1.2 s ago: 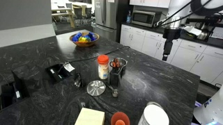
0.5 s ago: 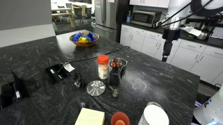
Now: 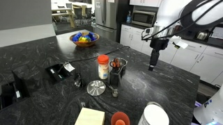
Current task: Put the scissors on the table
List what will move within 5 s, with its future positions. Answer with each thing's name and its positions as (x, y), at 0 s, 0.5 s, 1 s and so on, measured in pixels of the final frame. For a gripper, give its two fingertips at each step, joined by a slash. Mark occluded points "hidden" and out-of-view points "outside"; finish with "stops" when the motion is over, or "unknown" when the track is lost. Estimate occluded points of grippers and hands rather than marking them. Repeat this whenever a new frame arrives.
gripper: (151, 63)/(150, 70) (150, 63)/(150, 70) (149, 64)/(148, 71) (142, 62)/(140, 68) (134, 62)/(131, 68) (134, 62)/(131, 67) (129, 59)/(125, 64) (126, 59)/(121, 64) (125, 59)/(120, 64) (124, 58)/(118, 63) (122, 59)/(117, 63)

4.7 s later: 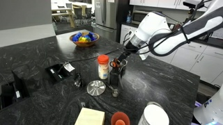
orange and black scissors: (117, 69) (117, 69) (118, 68) (119, 68) (116, 62) (115, 53) (126, 47) (137, 53) (145, 70) (149, 81) (147, 86)
black rectangular holder: (115, 78) (115, 77) (116, 77) (117, 77) (119, 80) stops
gripper: (124, 58)/(118, 63) (120, 60)/(117, 63) (118, 62)/(118, 62) (118, 62)/(117, 62) (116, 56)/(115, 57) (114, 45)/(114, 45) (123, 33)/(122, 33) (139, 46)/(138, 47) (146, 64)/(145, 65) (150, 73)/(148, 74) (151, 73)/(147, 74)

